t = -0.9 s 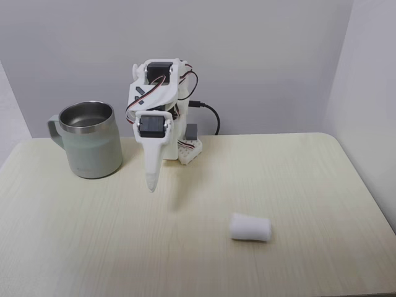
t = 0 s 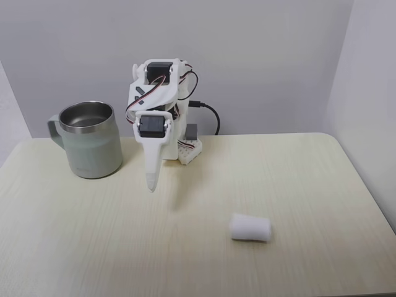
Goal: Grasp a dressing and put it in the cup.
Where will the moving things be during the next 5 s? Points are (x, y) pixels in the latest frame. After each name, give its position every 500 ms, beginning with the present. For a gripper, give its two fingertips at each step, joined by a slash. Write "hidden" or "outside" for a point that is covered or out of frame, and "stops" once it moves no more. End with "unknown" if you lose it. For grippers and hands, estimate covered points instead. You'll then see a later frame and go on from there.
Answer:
white gauze roll: (251, 228) (251, 228) (251, 228) (251, 228) (249, 228) (249, 207) (146, 165) (67, 124) (53, 106) (71, 104) (85, 103)
white robot gripper: (152, 191)/(153, 185) (168, 158)/(168, 154) (239, 192)/(235, 180) (260, 246)/(247, 213) (256, 241)/(251, 222) (257, 217)/(251, 202) (145, 173)/(150, 160) (60, 133)/(76, 125) (45, 117)/(63, 110) (66, 114)/(78, 106) (81, 112)/(89, 103)

